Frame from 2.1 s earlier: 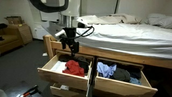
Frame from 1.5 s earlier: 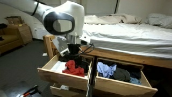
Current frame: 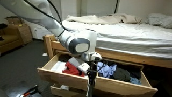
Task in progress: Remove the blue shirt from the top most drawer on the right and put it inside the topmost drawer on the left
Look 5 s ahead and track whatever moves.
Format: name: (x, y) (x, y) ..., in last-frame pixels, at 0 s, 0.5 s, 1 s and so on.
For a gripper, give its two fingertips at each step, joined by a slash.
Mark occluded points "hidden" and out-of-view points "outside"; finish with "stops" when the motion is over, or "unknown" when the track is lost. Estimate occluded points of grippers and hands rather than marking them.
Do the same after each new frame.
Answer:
gripper: (90, 82)/(81, 76) (100, 73)/(91, 69) (104, 70)/(96, 66) (100, 68)/(92, 65) (99, 67)/(90, 66) (107, 68)/(98, 68) (102, 64)/(94, 63) (101, 64)/(94, 62) (103, 65)/(95, 62) (104, 65)/(96, 62) (103, 71)/(96, 68)

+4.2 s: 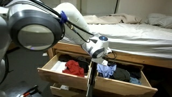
gripper: (104, 65)/(97, 62) (103, 66)/(95, 63) (103, 72)/(96, 69) (103, 73)/(96, 70) (103, 74)/(97, 71) (104, 75)/(98, 71) (104, 73)/(98, 69) (104, 73)/(100, 70) (102, 74)/(102, 73) (106, 76)/(106, 76) (115, 68)/(114, 68)

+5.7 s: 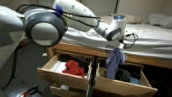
light blue shirt: (115, 62) (115, 53) (113, 47) (111, 39) (110, 30) (106, 23) (93, 21) (86, 23) (85, 27) (84, 31) (84, 45)
gripper: (119, 49)/(119, 49) (120, 37)/(119, 37) (121, 24)/(121, 24) (121, 15)/(121, 15) (119, 6)/(118, 6) outside outside (84, 3)/(84, 3) (84, 17)/(84, 17) (85, 10)/(85, 10) (89, 12)/(86, 13)

